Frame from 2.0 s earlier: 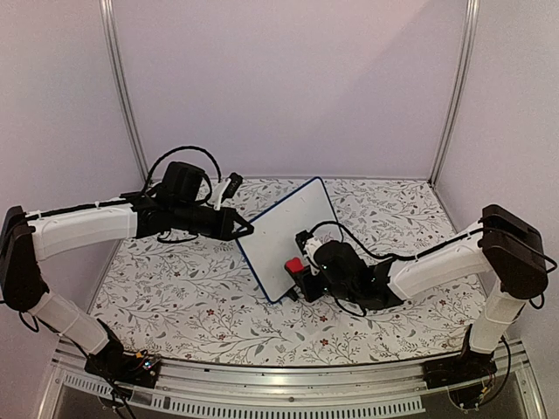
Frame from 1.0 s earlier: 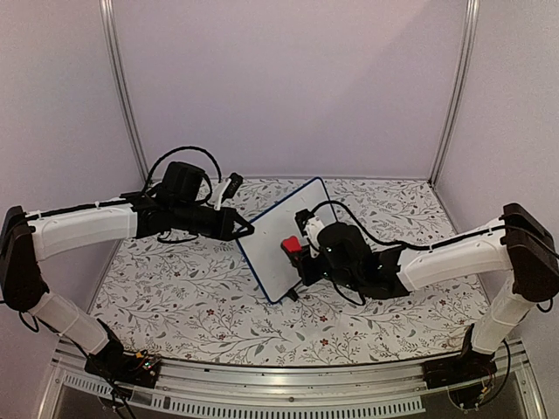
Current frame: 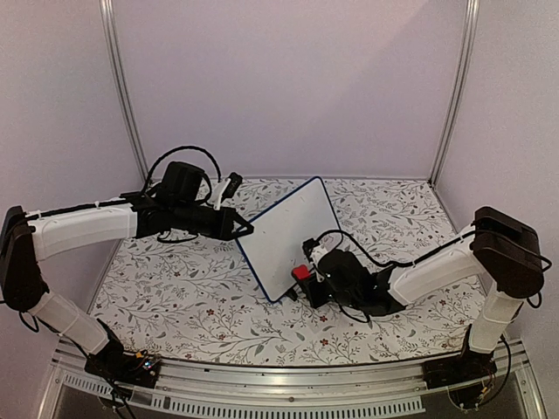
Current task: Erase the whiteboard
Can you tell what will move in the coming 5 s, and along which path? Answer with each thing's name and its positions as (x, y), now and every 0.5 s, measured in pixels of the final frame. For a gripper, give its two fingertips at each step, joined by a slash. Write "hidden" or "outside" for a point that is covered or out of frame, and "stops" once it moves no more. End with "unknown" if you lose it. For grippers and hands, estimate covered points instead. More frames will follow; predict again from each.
red and black eraser: (303, 278) (297, 257) (297, 259) (304, 275) (307, 278) (299, 250) (303, 259) (307, 262) (307, 237) (311, 246) (314, 260)
robot's right gripper: (301, 282)/(308, 278) (298, 262)/(306, 258) (295, 262)/(303, 259) (302, 277)/(309, 273) (307, 281)/(315, 278) (297, 252)/(305, 249) (301, 268)/(308, 265) (308, 278)/(315, 275) (305, 238)/(312, 236) (309, 249)/(316, 246) (310, 263)/(317, 261)

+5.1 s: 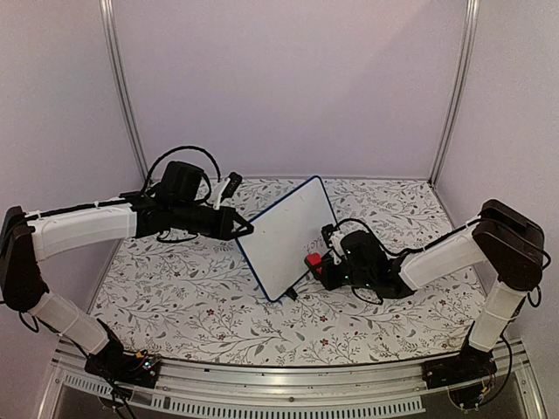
red and black eraser: (315, 264) (315, 259) (310, 243) (311, 258) (317, 273) (324, 271) (332, 252) (315, 237) (306, 244) (300, 255) (310, 277)
blue-framed whiteboard: (289, 238) (290, 238) (290, 238) (289, 238) (289, 238) (286, 239) (279, 240) (275, 243) stops
robot's left gripper: (251, 229)/(251, 229) (251, 229)/(252, 229) (251, 229)/(252, 229) (250, 229)/(251, 229) (251, 229)/(251, 229) (248, 225)/(249, 225) (242, 224)/(243, 224) (238, 228)/(239, 228) (236, 237)/(237, 237) stops
robot's right gripper: (313, 269)/(320, 267) (315, 270)/(322, 267) (307, 248)/(314, 246) (309, 264)/(315, 263) (313, 280)/(320, 278) (324, 261)/(331, 259) (329, 255)/(336, 253) (312, 240)/(320, 239) (297, 255)/(304, 253) (297, 260)/(304, 258) (307, 285)/(314, 282)

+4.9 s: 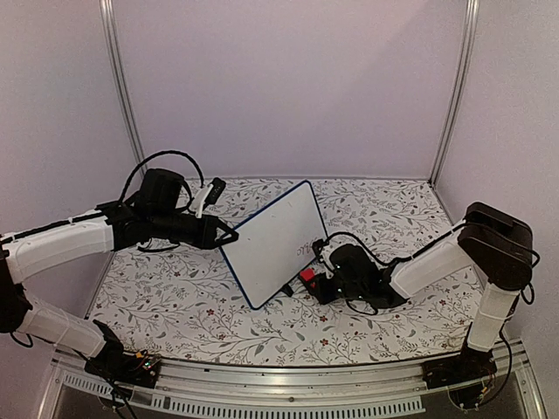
red and black eraser: (309, 280) (311, 259) (304, 251) (306, 258) (307, 245) (308, 232) (305, 244) (308, 256) (311, 266) (310, 254) (307, 242)
robot's right gripper: (307, 285)/(314, 282) (308, 256)/(316, 253) (302, 255)/(310, 252) (306, 271)/(312, 268) (309, 262)/(316, 259) (306, 235)/(314, 233) (303, 247)/(311, 245) (306, 255)/(313, 253) (309, 272)/(316, 270) (307, 244)/(313, 243) (304, 248)/(311, 247)

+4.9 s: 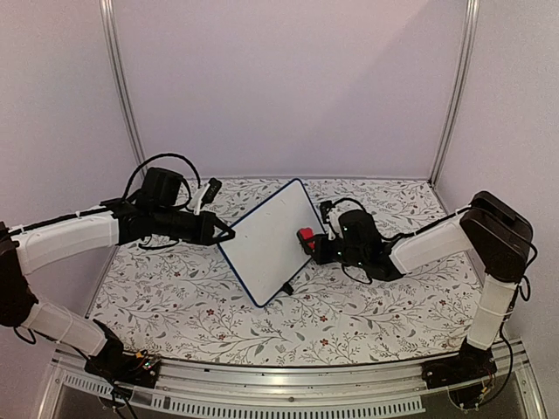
red and black eraser: (307, 240) (307, 248) (307, 262) (313, 249) (313, 240) (316, 253) (312, 257) (320, 239) (318, 243) (314, 249) (305, 257)
robot's right gripper: (304, 243)/(311, 243) (303, 253)/(309, 252) (302, 267)/(309, 266) (311, 251)/(318, 250) (309, 244)/(316, 243) (311, 257)/(318, 257) (306, 266)/(312, 265) (319, 235)/(326, 236) (313, 246)/(319, 248) (309, 251)/(314, 252) (300, 260)/(306, 261)

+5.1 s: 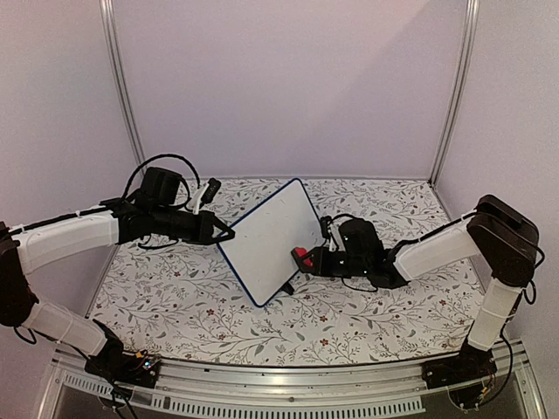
red and black eraser: (302, 259) (323, 225) (321, 241) (320, 244) (319, 236) (319, 237) (314, 245) (321, 240) stops
robot's right gripper: (299, 261)/(305, 262) (318, 227)/(324, 229) (318, 248)/(324, 250) (311, 253)/(317, 254) (317, 237)/(323, 239) (314, 240)/(319, 242) (306, 248)/(311, 250) (322, 233)/(327, 237) (323, 244)/(328, 249) (324, 238)/(328, 242) (321, 241)/(325, 245)

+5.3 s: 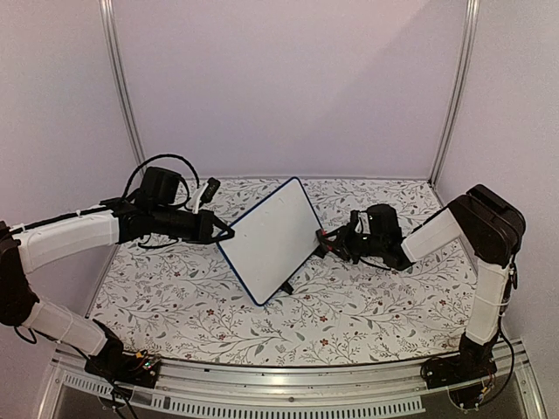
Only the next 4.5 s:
red and black eraser: (325, 240) (322, 242) (321, 242) (317, 242) (322, 237) (328, 232) (336, 231) (349, 238) (352, 251) (341, 248)
robot's left gripper: (232, 234)/(233, 234) (232, 234)/(232, 234) (232, 234)/(232, 234) (231, 233)/(231, 233) (230, 232)/(231, 232) (231, 232)/(231, 232) (230, 232)/(232, 232) (228, 233)/(236, 232) (224, 227)/(241, 226) (223, 226)/(242, 226)
robot's right gripper: (320, 240)/(323, 245) (316, 242)/(320, 247) (314, 243)/(318, 248) (307, 246)/(311, 251) (292, 258)/(296, 262) (326, 212)/(330, 217) (336, 233)/(342, 237) (349, 239)/(355, 242) (351, 252)/(361, 256) (338, 252)/(359, 259)

